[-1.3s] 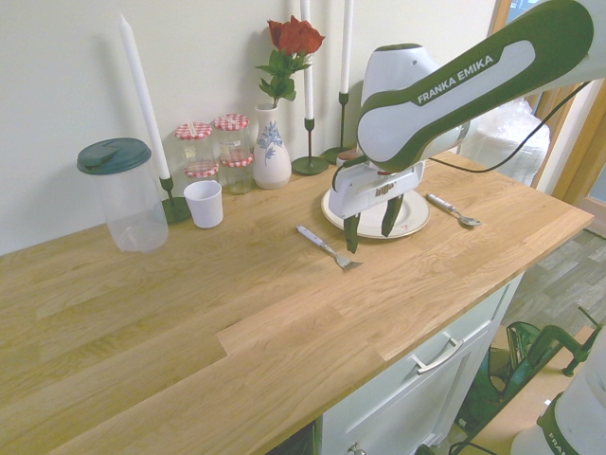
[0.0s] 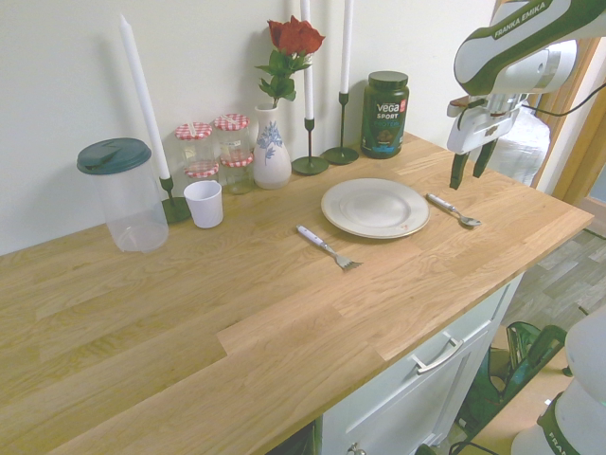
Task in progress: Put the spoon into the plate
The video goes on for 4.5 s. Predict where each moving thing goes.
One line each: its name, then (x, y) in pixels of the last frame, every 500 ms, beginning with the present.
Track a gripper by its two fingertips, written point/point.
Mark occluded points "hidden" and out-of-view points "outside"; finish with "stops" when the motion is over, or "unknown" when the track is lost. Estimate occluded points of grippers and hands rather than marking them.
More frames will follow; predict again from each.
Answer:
spoon with white handle: (454, 210) (454, 210) (454, 210) (454, 210) (454, 210) (457, 201) (428, 180) (399, 197) (389, 208) (379, 211)
robot gripper: (454, 188)/(476, 176) (448, 200)/(470, 188) (438, 206)/(460, 195) (432, 208)/(449, 200) (435, 206)/(444, 202) (439, 195)/(446, 191) (408, 175)/(416, 171) (380, 190)/(389, 187) (370, 201)/(379, 197) (362, 205)/(371, 201)

